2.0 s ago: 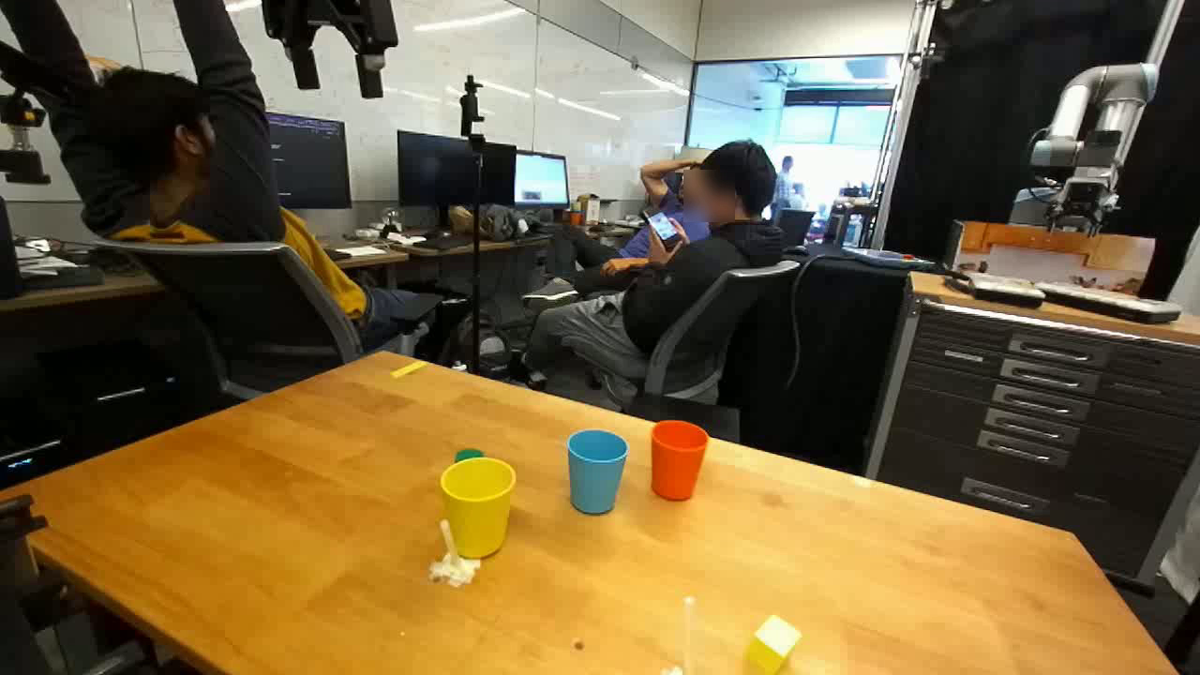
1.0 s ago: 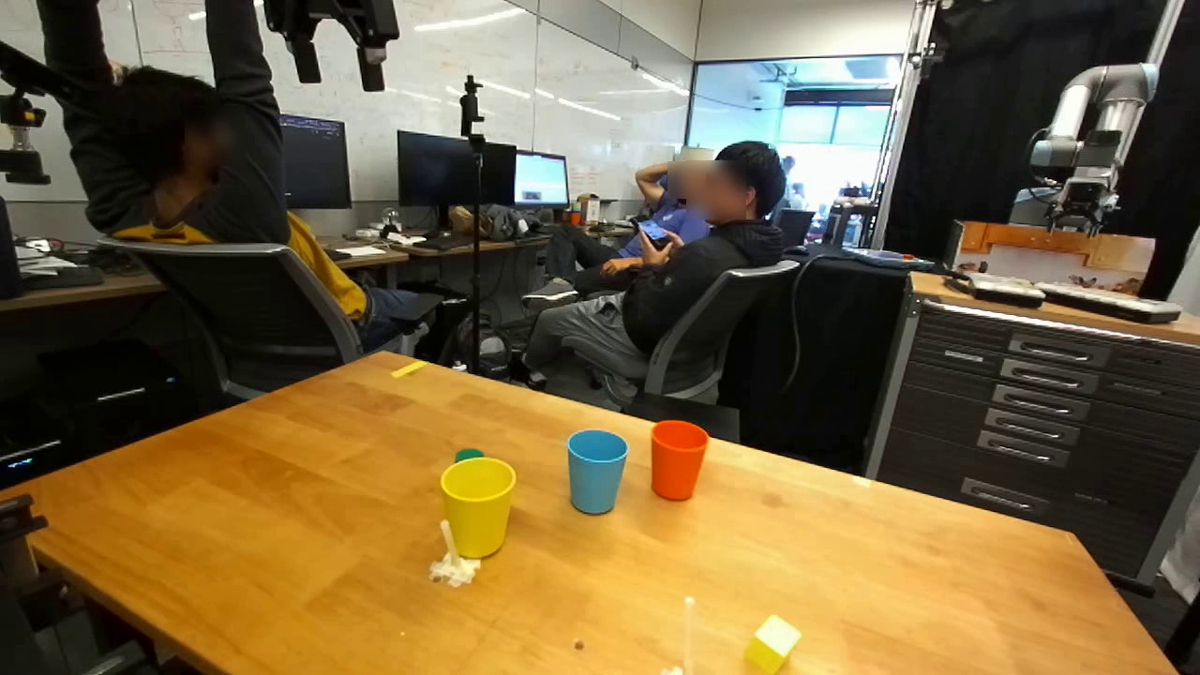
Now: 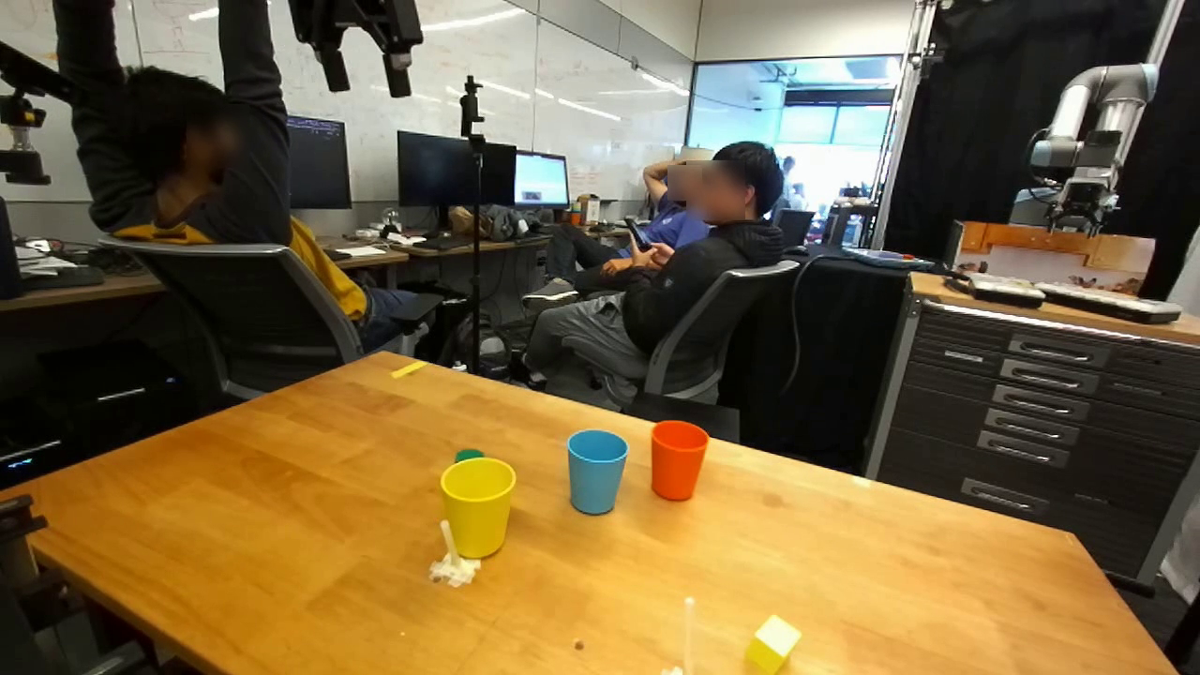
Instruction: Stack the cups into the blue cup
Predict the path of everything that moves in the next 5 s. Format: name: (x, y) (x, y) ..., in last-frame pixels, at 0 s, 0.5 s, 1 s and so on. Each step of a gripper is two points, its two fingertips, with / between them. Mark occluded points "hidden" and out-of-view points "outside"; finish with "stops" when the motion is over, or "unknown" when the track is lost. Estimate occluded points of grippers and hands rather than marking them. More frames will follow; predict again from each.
gripper: (402, 94)/(344, 91) (501, 95)/(445, 93) (593, 186)/(536, 177) (607, 280)/(549, 265) (589, 352)/(531, 331) (567, 401)/(508, 376) (546, 450)/(488, 421) (535, 490)/(476, 456) (541, 512)/(479, 477) (543, 514)/(478, 482) (524, 522)/(489, 503)

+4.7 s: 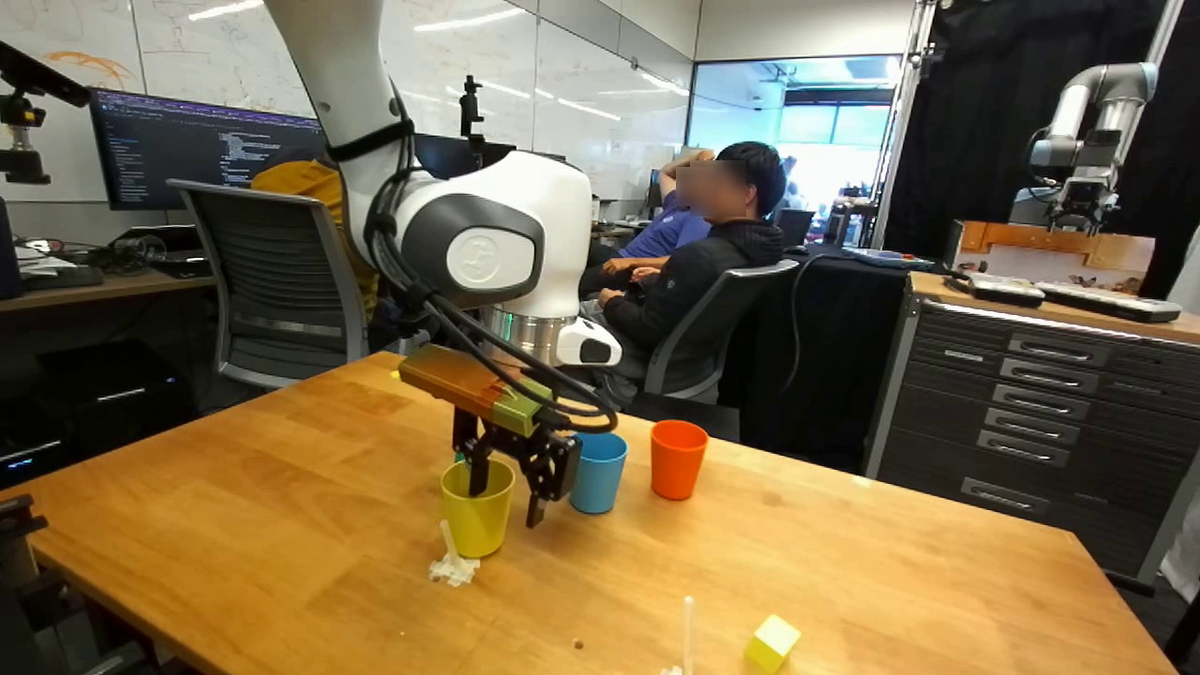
yellow cup: (478, 506) (479, 503) (482, 499) (504, 469) (551, 394) (593, 348) (617, 353) (615, 379) (604, 403) (596, 426) (591, 440)
gripper: (535, 521)/(479, 493) (516, 515)/(499, 506) (508, 506)/(505, 504) (533, 478)/(529, 476) (577, 396)/(573, 395) (623, 342)/(620, 340) (651, 352)/(648, 350) (643, 389)/(640, 388) (632, 410)/(628, 408) (626, 432)/(623, 430) (617, 455)/(613, 453)

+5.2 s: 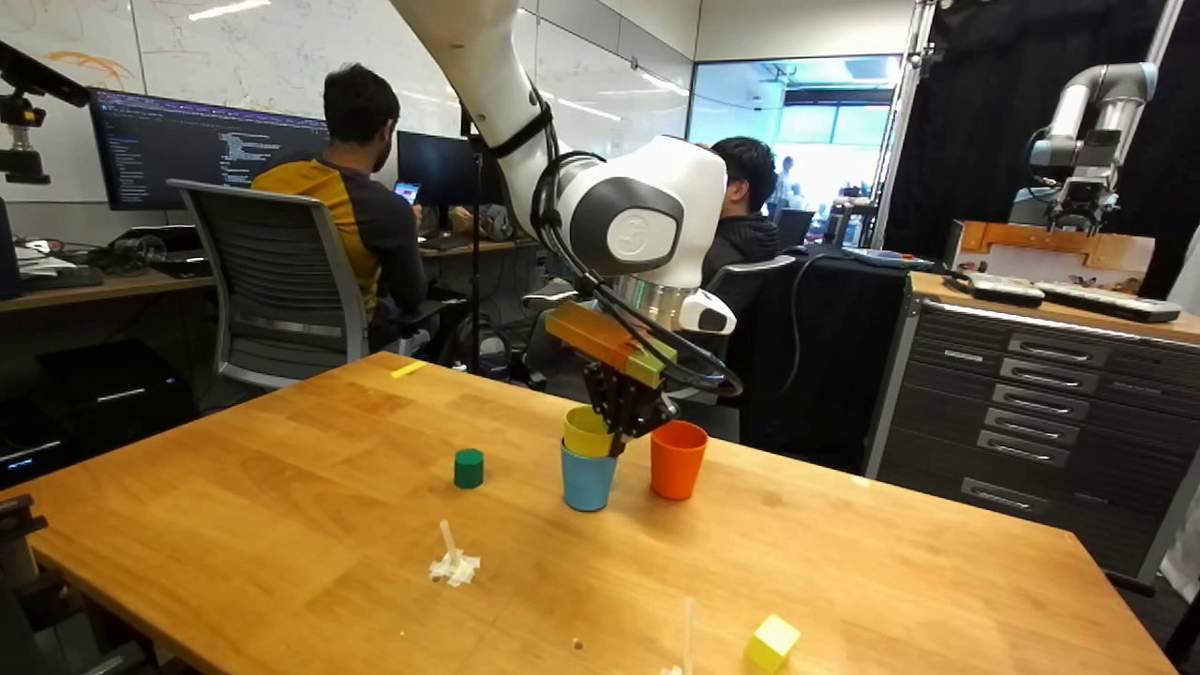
gripper: (616, 454)/(613, 452) (623, 456)/(601, 443) (642, 449)/(590, 419) (667, 407)/(609, 380) (707, 347)/(647, 326) (744, 356)/(685, 332) (745, 385)/(688, 357) (750, 409)/(694, 379) (751, 439)/(697, 404) (739, 451)/(688, 415) (732, 464)/(682, 427)

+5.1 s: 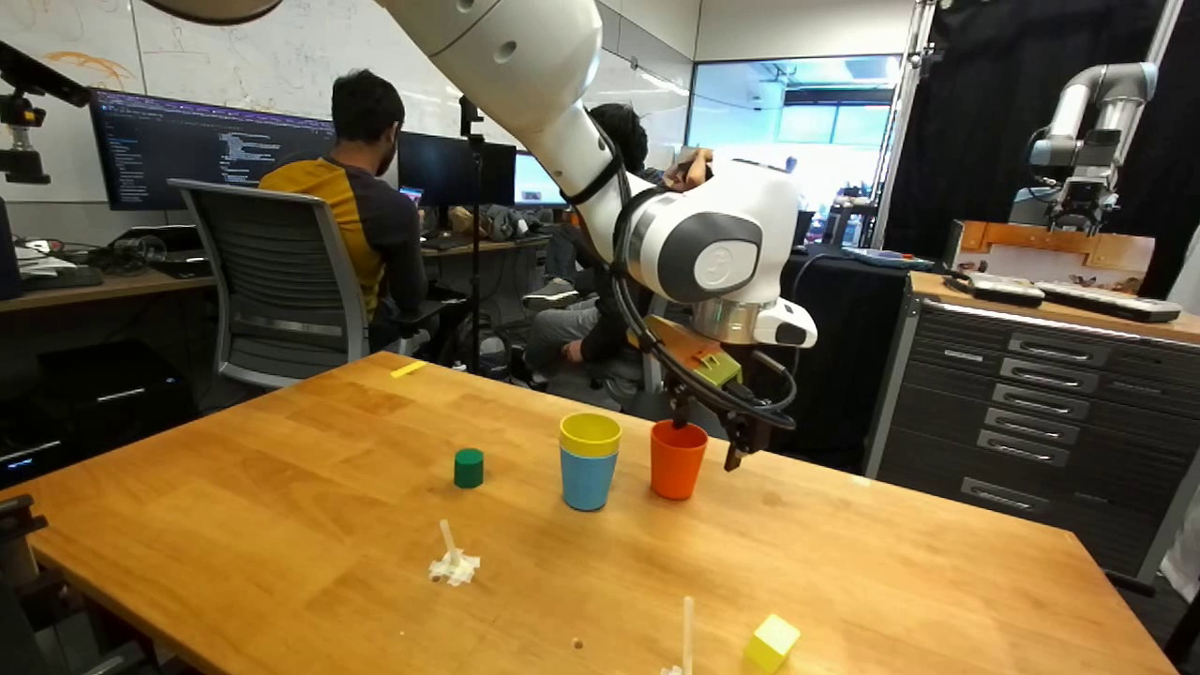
red-orange cup: (677, 459) (677, 459) (679, 458) (686, 447) (696, 426) (688, 377) (647, 345) (606, 320) (586, 321) (583, 346) (586, 357)
gripper: (731, 468)/(682, 431) (728, 477)/(686, 444) (711, 474)/(698, 464) (706, 466)/(702, 463) (717, 444)/(714, 442) (718, 373)/(715, 372) (673, 344)/(670, 343) (630, 318)/(627, 317) (612, 320)/(609, 319) (616, 347)/(613, 346) (613, 364)/(609, 363)

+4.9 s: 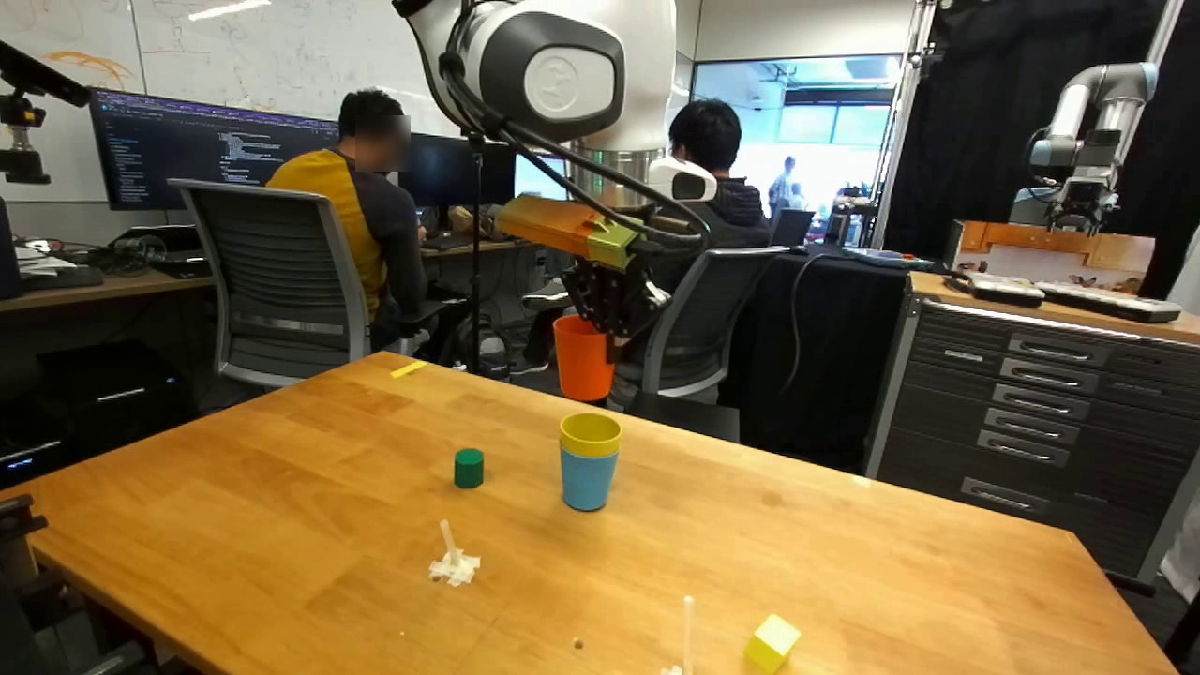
red-orange cup: (585, 356) (591, 365) (597, 378) (596, 399) (588, 412) (587, 417) (590, 420) (592, 432) stops
gripper: (614, 360)/(610, 359) (619, 374)/(615, 373) (625, 383)/(621, 382) (622, 407)/(619, 405) (612, 420)/(609, 419) (612, 425)/(609, 423) (617, 427)/(613, 425) (618, 439)/(612, 435) (636, 446)/(599, 425) (646, 410)/(588, 382) (593, 344)/(532, 323)

